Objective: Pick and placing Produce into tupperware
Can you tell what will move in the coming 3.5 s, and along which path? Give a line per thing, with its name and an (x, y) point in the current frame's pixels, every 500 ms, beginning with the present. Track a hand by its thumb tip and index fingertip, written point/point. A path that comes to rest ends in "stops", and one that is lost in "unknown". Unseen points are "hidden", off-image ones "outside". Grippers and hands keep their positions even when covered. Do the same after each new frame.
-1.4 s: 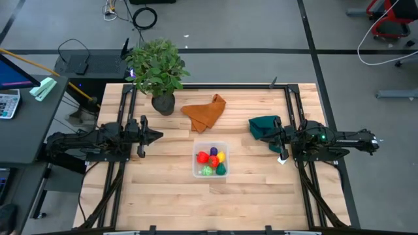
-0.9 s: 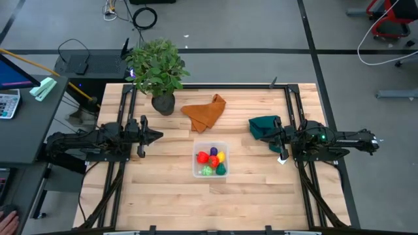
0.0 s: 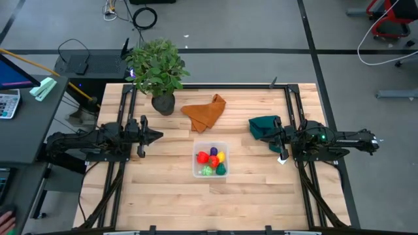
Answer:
human hand: (0, 221)/(10, 212) (0, 219)/(6, 210) (0, 221)/(2, 211) stops

